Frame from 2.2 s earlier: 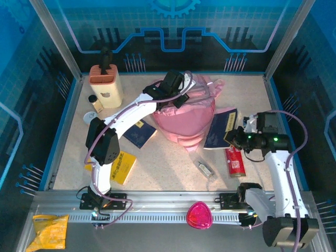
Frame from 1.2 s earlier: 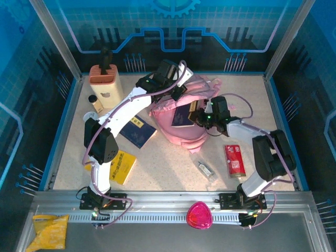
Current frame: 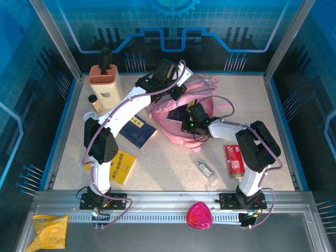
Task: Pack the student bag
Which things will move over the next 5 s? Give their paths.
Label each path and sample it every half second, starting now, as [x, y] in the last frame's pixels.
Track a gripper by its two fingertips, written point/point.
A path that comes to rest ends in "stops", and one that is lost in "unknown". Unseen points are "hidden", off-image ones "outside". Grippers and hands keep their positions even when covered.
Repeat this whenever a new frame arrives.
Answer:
dark blue book: [136, 130] [136, 130] [136, 130] [136, 130] [136, 130] [136, 130] [136, 130] [136, 131] [140, 137] [146, 145] [152, 153]
robot's left gripper: [183, 88]/[183, 88] [183, 88]/[183, 88] [183, 88]/[183, 88] [182, 99]/[187, 103] [154, 117]/[165, 117] [132, 117]/[147, 113] [127, 111]/[142, 107] [126, 117]/[140, 114] [129, 123]/[142, 121] [134, 130]/[147, 129] [146, 136]/[158, 138]
robot's right gripper: [184, 127]/[185, 127] [197, 117]/[198, 118] [202, 119]/[210, 120] [208, 126]/[222, 129] [191, 140]/[206, 139] [180, 147]/[196, 145] [181, 144]/[197, 143] [181, 144]/[197, 143] [181, 144]/[198, 144] [182, 145]/[199, 144] [185, 147]/[202, 146]

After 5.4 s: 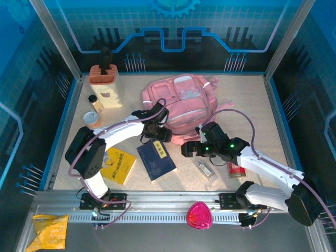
dark blue book: [156, 159] [157, 159] [157, 158] [158, 158] [158, 158] [158, 157] [157, 158] [157, 158] [156, 153] [154, 135] [155, 122]
robot's left gripper: [156, 136]/[168, 138] [140, 149]/[152, 147] [141, 163]/[151, 158] [146, 163]/[154, 158] [145, 163]/[153, 159] [145, 163]/[153, 159] [145, 163]/[153, 160] [145, 163]/[153, 160] [138, 159]/[149, 154] [129, 139]/[141, 130] [146, 131]/[150, 125]
robot's right gripper: [183, 150]/[199, 149] [172, 160]/[185, 158] [166, 162]/[176, 159] [165, 162]/[174, 160] [163, 161]/[172, 159] [160, 159]/[169, 157] [163, 160]/[170, 159] [165, 161]/[167, 160] [164, 158]/[164, 158] [162, 142]/[163, 142] [166, 125]/[166, 126]

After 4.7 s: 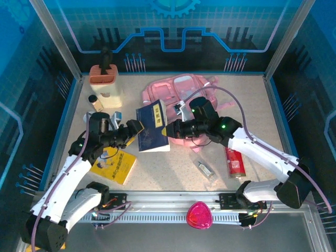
dark blue book: [153, 127] [156, 118] [160, 113] [167, 105] [167, 107] [181, 108] [213, 119] [222, 124] [222, 127] [224, 127] [214, 129]
robot's left gripper: [135, 137]/[143, 127] [150, 128]/[152, 125] [155, 119]/[156, 118] [163, 112]/[163, 112] [162, 115]/[162, 114] [157, 116]/[163, 113] [168, 117]/[177, 121] [186, 114]/[194, 122] [190, 116]/[197, 125] [191, 119]/[192, 120] [183, 107]/[183, 107]
robot's right gripper: [164, 132]/[164, 132] [169, 126]/[170, 126] [173, 124]/[183, 129] [170, 117]/[176, 123] [174, 118]/[176, 120] [187, 120]/[188, 121] [217, 131]/[218, 132] [223, 136]/[225, 137] [223, 139]/[224, 140] [223, 139]/[225, 140] [226, 140]/[227, 141]

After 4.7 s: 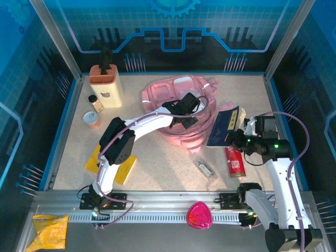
pink backpack: [180, 110] [178, 115] [178, 117] stops
dark blue book: [225, 128] [207, 131] [192, 126] [183, 118] [180, 118] [180, 118] [179, 115] [179, 114] [179, 113] [180, 113] hidden
robot's left gripper: [189, 117]/[190, 117] [179, 100]/[179, 100] [178, 99]/[178, 99] [179, 99]/[179, 99] [179, 100]/[179, 100] [179, 100]/[179, 100] [179, 99]/[179, 100] [179, 100]/[179, 100] [179, 99]/[179, 100] [181, 103]/[182, 103] [178, 105]/[188, 113]
robot's right gripper: [226, 139]/[228, 140] [218, 141]/[219, 142] [193, 132]/[194, 133] [185, 122]/[187, 124] [190, 128]/[196, 131] [188, 135]/[189, 136] [189, 127]/[190, 127] [187, 138]/[188, 138] [191, 131]/[192, 132] [192, 129]/[203, 129] [193, 133]/[211, 130]

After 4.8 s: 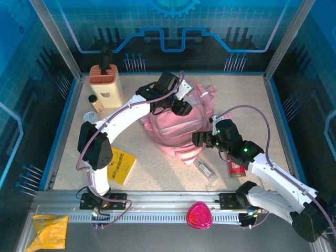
yellow book: [111, 163] [111, 163] [111, 163] [111, 163] [111, 163] [117, 161] [132, 154] [135, 153] [136, 152] [134, 153] [133, 153]
robot's left gripper: [182, 103]/[189, 109] [158, 106]/[173, 111] [123, 141]/[140, 134] [92, 164]/[102, 146] [91, 173]/[97, 155] [94, 173]/[101, 156] [113, 156]/[122, 145] [120, 146]/[130, 138] [115, 152]/[127, 144] [113, 155]/[125, 147] [118, 155]/[128, 148]
robot's right gripper: [195, 134]/[213, 132] [188, 138]/[204, 133] [176, 149]/[191, 141] [161, 156]/[175, 146] [156, 151]/[171, 141] [156, 150]/[171, 140] [158, 149]/[174, 140] [153, 151]/[167, 145] [148, 157]/[160, 154] [140, 165]/[152, 160] [143, 162]/[153, 159]

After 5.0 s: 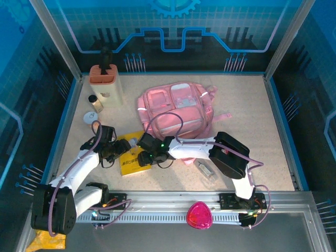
yellow book: [133, 153] [133, 153] [133, 153] [134, 152] [134, 152] [134, 152] [134, 150] [136, 147] [137, 131] [143, 122] [144, 119]
robot's left gripper: [118, 155]/[128, 148] [119, 155]/[128, 149] [120, 155]/[129, 149] [120, 155]/[129, 149] [120, 155]/[129, 149] [121, 155]/[129, 149] [119, 155]/[129, 149] [106, 143]/[117, 133] [113, 135]/[121, 123] [129, 132]/[134, 122] [133, 126]/[135, 121]
robot's right gripper: [143, 162]/[153, 159] [141, 161]/[152, 159] [139, 160]/[150, 157] [138, 156]/[148, 154] [141, 155]/[148, 154] [143, 155]/[147, 155] [143, 153]/[143, 153] [141, 147]/[141, 147] [147, 132]/[147, 132] [153, 124]/[153, 124] [158, 123]/[158, 123]

